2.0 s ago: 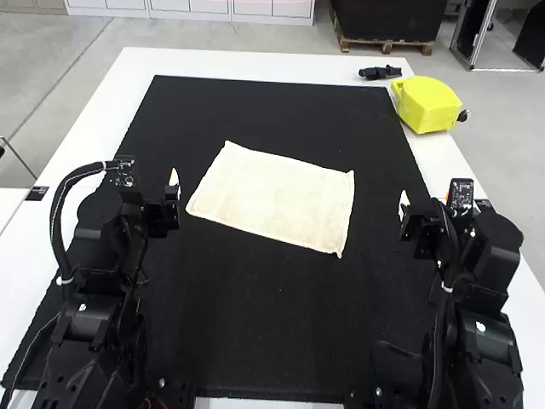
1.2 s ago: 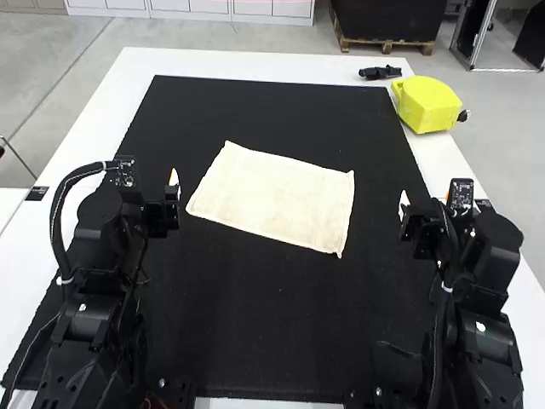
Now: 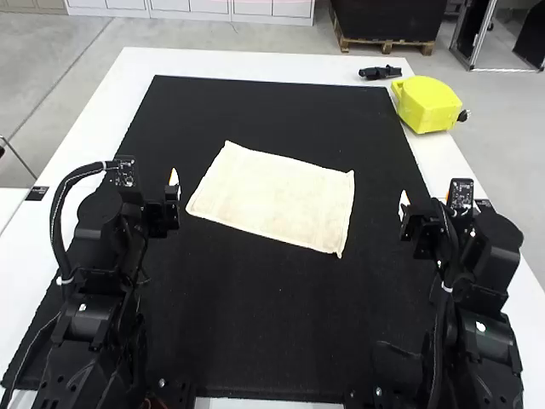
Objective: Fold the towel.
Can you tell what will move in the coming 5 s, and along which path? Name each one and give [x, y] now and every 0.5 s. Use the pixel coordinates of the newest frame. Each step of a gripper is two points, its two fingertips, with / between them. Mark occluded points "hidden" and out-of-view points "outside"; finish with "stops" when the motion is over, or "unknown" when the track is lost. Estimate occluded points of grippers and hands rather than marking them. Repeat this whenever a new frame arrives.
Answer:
robot's left gripper: [130, 176]/[173, 173] [130, 176]/[173, 173] [130, 176]/[173, 173] [130, 176]/[173, 173] [130, 176]/[173, 173] [130, 176]/[173, 173] [129, 174]/[173, 172] [100, 114]/[152, 111] [105, 95]/[162, 108] [121, 106]/[174, 121] [113, 47]/[170, 67]
robot's right gripper: [407, 194]/[450, 190] [407, 194]/[450, 190] [407, 194]/[450, 190] [407, 194]/[450, 190] [407, 194]/[450, 190] [407, 194]/[450, 190] [407, 193]/[450, 190] [430, 141]/[485, 133] [455, 112]/[525, 101] [443, 119]/[504, 108] [468, 74]/[533, 68]

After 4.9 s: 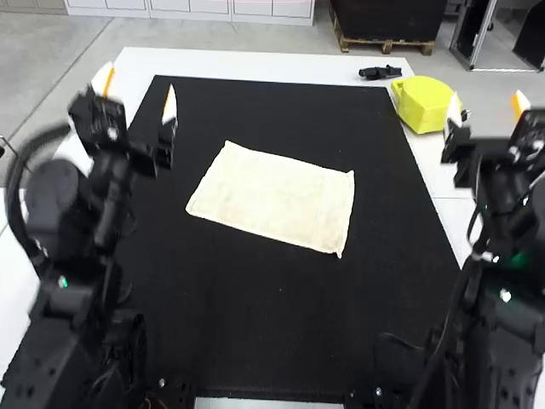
robot's left gripper: [114, 71]/[170, 89] outside/[181, 10] [124, 9]/[169, 25] [172, 94]/[203, 103] [206, 123]/[233, 131] [207, 141]/[233, 148] [209, 142]/[234, 148] [213, 144]/[237, 150] stops
robot's right gripper: [458, 96]/[521, 89] [481, 24]/[534, 23] [350, 35]/[386, 29] [336, 99]/[367, 92] [332, 162]/[359, 155] [346, 171]/[373, 166] [342, 173]/[369, 167] [331, 176]/[357, 169] [351, 165]/[379, 164] [341, 165]/[369, 164] [334, 174]/[361, 172]

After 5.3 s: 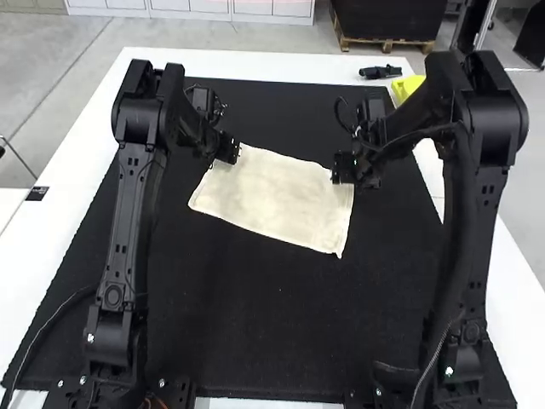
robot's left gripper: [215, 144]/[239, 149] [213, 151]/[237, 156] [225, 149]/[226, 149] [226, 149]/[226, 149] [221, 148]/[221, 148] [215, 135]/[215, 135] [207, 139]/[207, 139] [206, 135]/[206, 135] [205, 144]/[205, 144] [204, 160]/[204, 160] [203, 159]/[203, 159]
robot's right gripper: [334, 175]/[360, 173] [336, 185]/[362, 181] [356, 181]/[356, 181] [355, 182]/[355, 182] [356, 162]/[356, 162] [357, 155]/[357, 155] [354, 151]/[354, 151] [357, 159]/[357, 159] [357, 171]/[357, 171] [358, 181]/[358, 181] [355, 201]/[355, 201]

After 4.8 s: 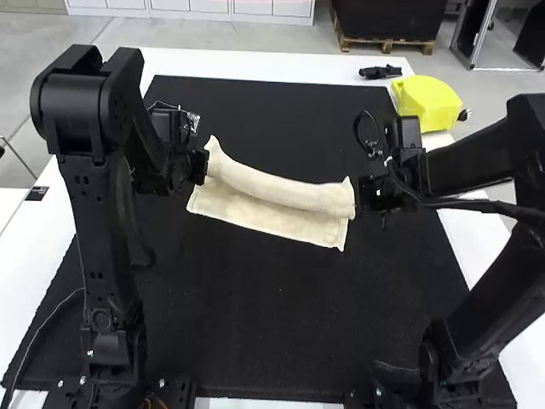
cream towel: [272, 203] [271, 207] [269, 212] [270, 215] [271, 217] [270, 217] [270, 217] [271, 217] [273, 217] [277, 216] [288, 210]
robot's left gripper: [203, 155]/[203, 155] [200, 166]/[200, 166] [195, 178]/[195, 178] [196, 188]/[196, 188] [184, 189]/[201, 195] [176, 175]/[205, 188] [177, 174]/[206, 189] [177, 174]/[206, 189] [177, 174]/[206, 188] [177, 174]/[206, 188] [184, 174]/[212, 190]
robot's right gripper: [357, 193]/[357, 193] [355, 201]/[355, 201] [349, 218]/[349, 218] [350, 227]/[350, 227] [346, 232]/[363, 224] [344, 222]/[370, 206] [330, 217]/[356, 207] [335, 229]/[358, 223] [345, 224]/[345, 224] [354, 219]/[354, 219] [375, 202]/[375, 202]

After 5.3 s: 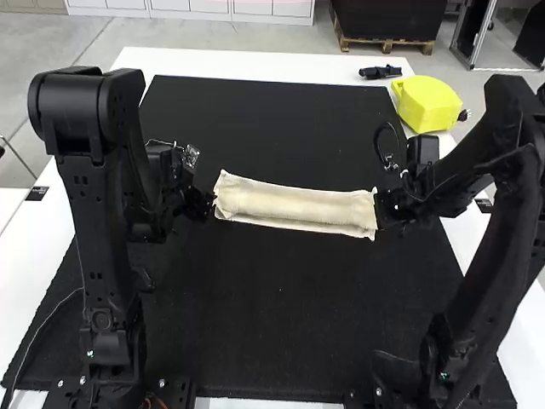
cream towel: [295, 207] [300, 211] [301, 213] [303, 213] [307, 210] [306, 207] [297, 205] [285, 202] [276, 202] [272, 202] [271, 202]
robot's left gripper: [186, 173]/[214, 189] [192, 185]/[220, 195] [205, 179]/[230, 185] [213, 176]/[236, 180] [208, 172]/[230, 175] [207, 171]/[229, 175] [206, 168]/[229, 172] [205, 168]/[228, 172] [203, 164]/[227, 168] [201, 159]/[225, 163] [184, 144]/[210, 146]
robot's right gripper: [380, 202]/[380, 202] [383, 209]/[383, 209] [386, 210]/[386, 210] [386, 210]/[386, 210] [390, 184]/[390, 184] [360, 172]/[360, 172] [325, 162]/[325, 162] [287, 164]/[287, 164] [275, 167]/[275, 167] [265, 168]/[265, 168] [259, 170]/[259, 170]

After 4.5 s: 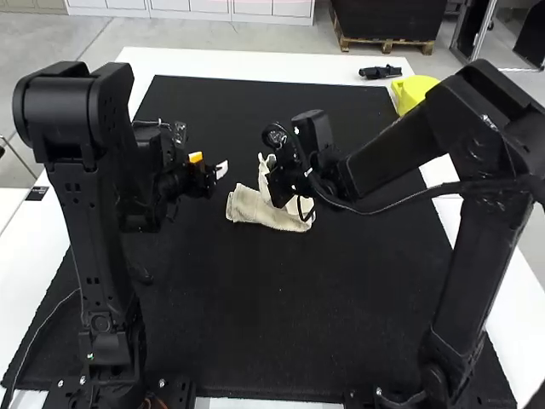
robot's left gripper: [201, 159]/[225, 163] [184, 144]/[210, 146] [183, 144]/[209, 146] [183, 142]/[209, 144] [183, 141]/[208, 144] [182, 139]/[208, 142] [182, 136]/[208, 138] [182, 142]/[208, 144] stops
robot's right gripper: [265, 168]/[265, 168] [259, 170]/[259, 170] [254, 175]/[258, 171] [236, 181]/[248, 163] [239, 161]/[245, 153] [272, 131]/[272, 131] [256, 162]/[256, 162] [239, 168]/[239, 168] [239, 192]/[239, 192] stops

